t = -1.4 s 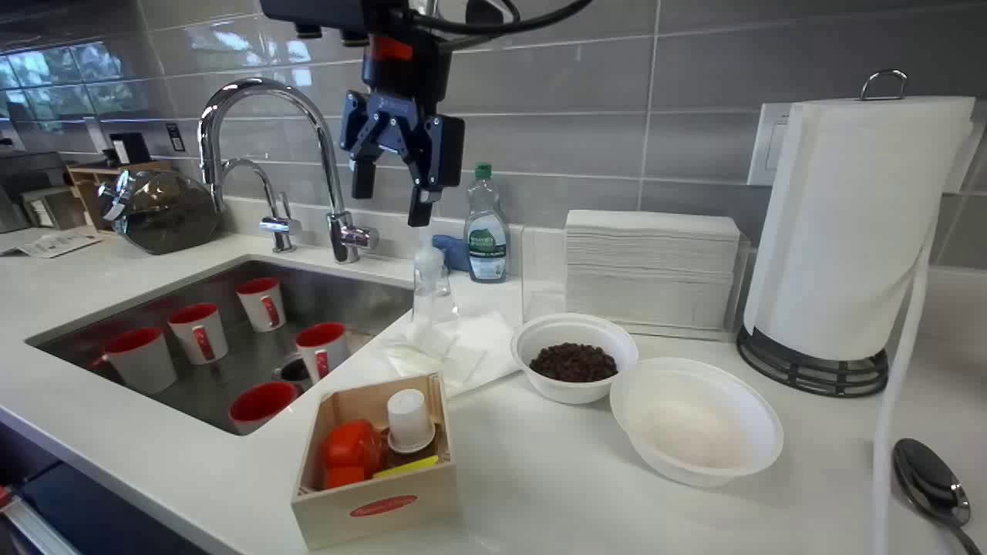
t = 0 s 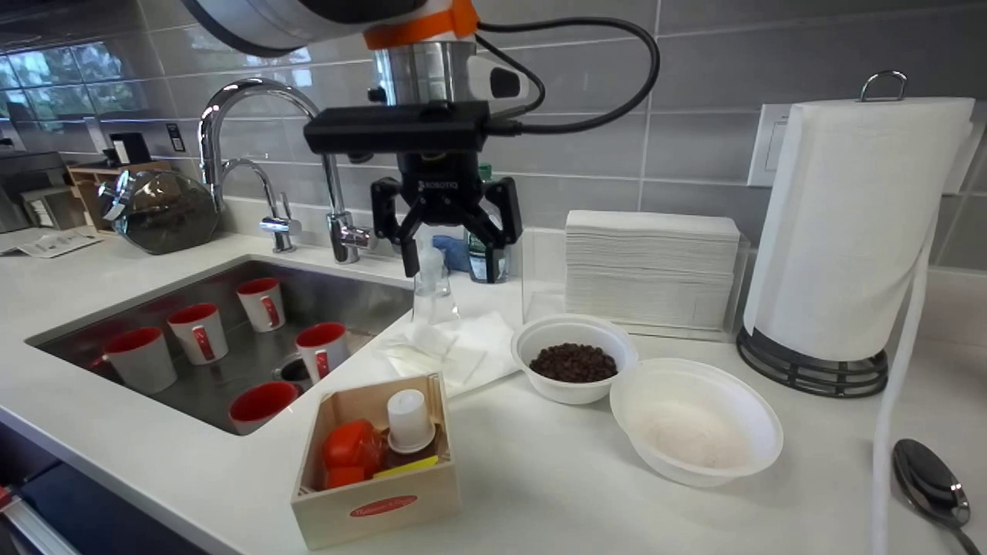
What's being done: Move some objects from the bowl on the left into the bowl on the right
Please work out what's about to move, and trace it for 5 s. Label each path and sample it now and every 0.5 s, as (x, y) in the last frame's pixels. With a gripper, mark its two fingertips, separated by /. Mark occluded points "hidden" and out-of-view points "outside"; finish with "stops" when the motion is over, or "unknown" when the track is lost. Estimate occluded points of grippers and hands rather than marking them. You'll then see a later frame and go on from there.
white bowl: (574, 358) (573, 358) (572, 358) (572, 358) (572, 358) (575, 361) (583, 365) (573, 352) (568, 335) (584, 316) (606, 299)
white plastic bowl: (696, 421) (696, 421) (696, 421) (696, 421) (696, 421) (701, 425) (716, 436) stops
dark coffee beans: (572, 362) (572, 362) (572, 362) (572, 362) (572, 362) (575, 365) (585, 372) (570, 358) (563, 344) (580, 326) (602, 310)
gripper: (490, 278)/(416, 274) (521, 314)/(455, 315) (554, 337)/(491, 338) (554, 350)/(493, 352) (529, 355)/(490, 357) (528, 360)/(526, 360) (537, 362)/(537, 362) (529, 340)/(529, 340) (525, 322)/(525, 322) (542, 310)/(542, 310) (561, 287)/(561, 287)

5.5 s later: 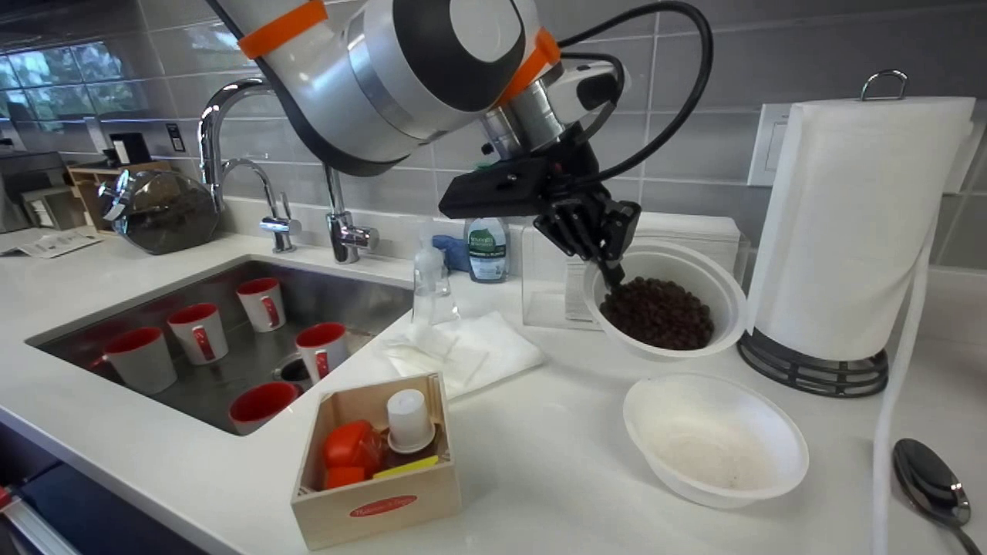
white bowl: (665, 299) (697, 329) (700, 308) (691, 296) (648, 309) (594, 337) (588, 343) (595, 300) (630, 266) (662, 266) (698, 291)
white plastic bowl: (716, 438) (716, 438) (716, 438) (716, 438) (716, 438) (719, 438) (729, 438) (737, 442) stops
dark coffee beans: (655, 313) (683, 342) (685, 319) (678, 309) (635, 325) (586, 355) (582, 360) (589, 321) (622, 290) (659, 294) (692, 319)
gripper: (612, 279)/(612, 279) (645, 294)/(645, 294) (654, 268)/(654, 268) (650, 246)/(650, 246) (624, 247)/(624, 247) (557, 278)/(557, 278) (568, 291)/(568, 291) (563, 249)/(563, 249) (594, 216)/(594, 216) (632, 215)/(632, 215) (666, 235)/(666, 235)

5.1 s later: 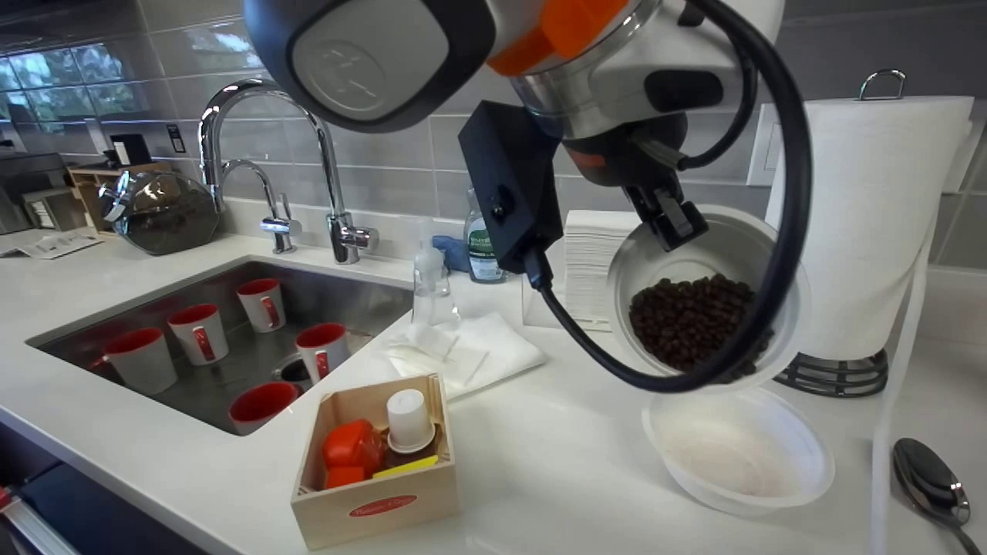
white bowl: (708, 299) (709, 318) (718, 325) (740, 312) (755, 301) (758, 308) (750, 315) (748, 298) (748, 286) (752, 280) (751, 272)
dark coffee beans: (700, 327) (703, 346) (711, 354) (733, 342) (747, 334) (747, 345) (738, 352) (739, 333) (742, 319) stops
gripper: (672, 239)/(672, 239) (676, 256)/(676, 256) (685, 265)/(685, 265) (704, 253)/(704, 253) (709, 237)/(709, 237) (712, 249)/(712, 249) (707, 256)/(707, 256) (709, 238)/(709, 238) (710, 234)/(710, 234) (709, 229)/(709, 229) (704, 224)/(704, 224)

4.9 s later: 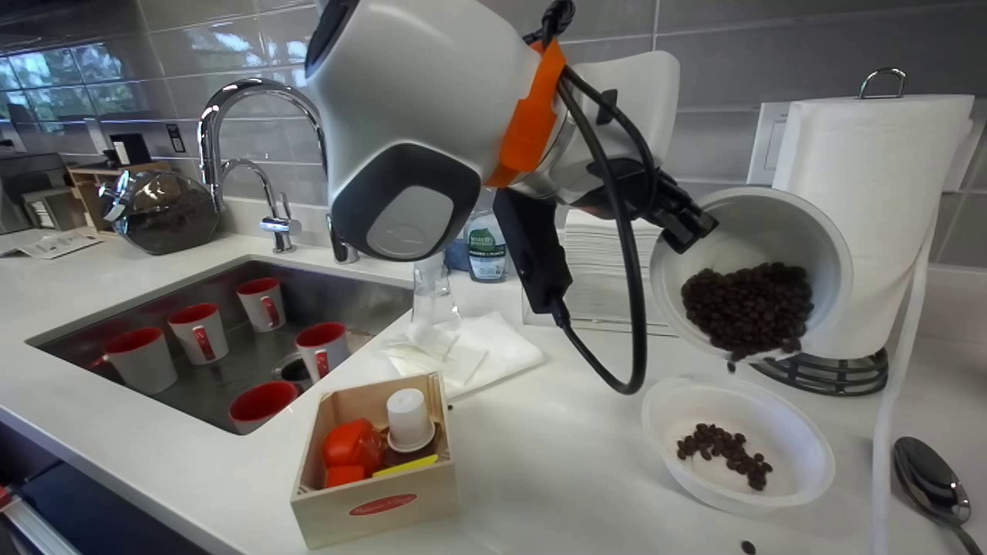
white bowl: (750, 274) (754, 267) (761, 268) (760, 257) (780, 236) (761, 256) (736, 282) (707, 303) (652, 313) (612, 322) (600, 330)
dark coffee beans: (746, 313) (745, 326) (725, 443) (722, 459) stops
gripper: (705, 225)/(705, 225) (706, 217)/(706, 217) (711, 217)/(711, 217) (711, 206)/(711, 206) (727, 187)/(727, 187) (713, 210)/(713, 210) (702, 252)/(702, 252) (678, 257)/(678, 257) (630, 274)/(630, 274) (591, 288)/(591, 288) (581, 303)/(581, 303)

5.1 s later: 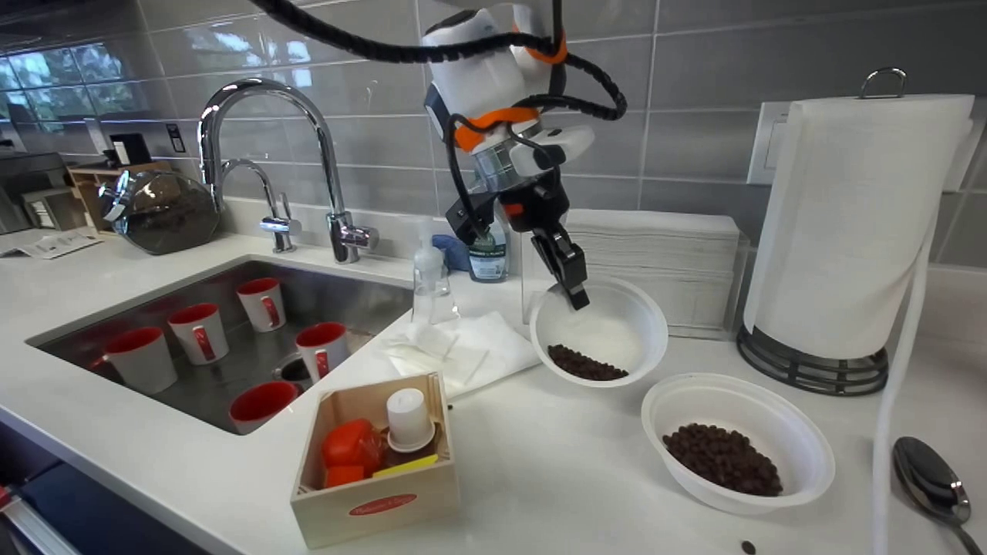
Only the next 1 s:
white bowl: (598, 331) (598, 347) (598, 362)
gripper: (581, 306)/(581, 306) (576, 336)/(576, 336) (579, 333)/(568, 322)

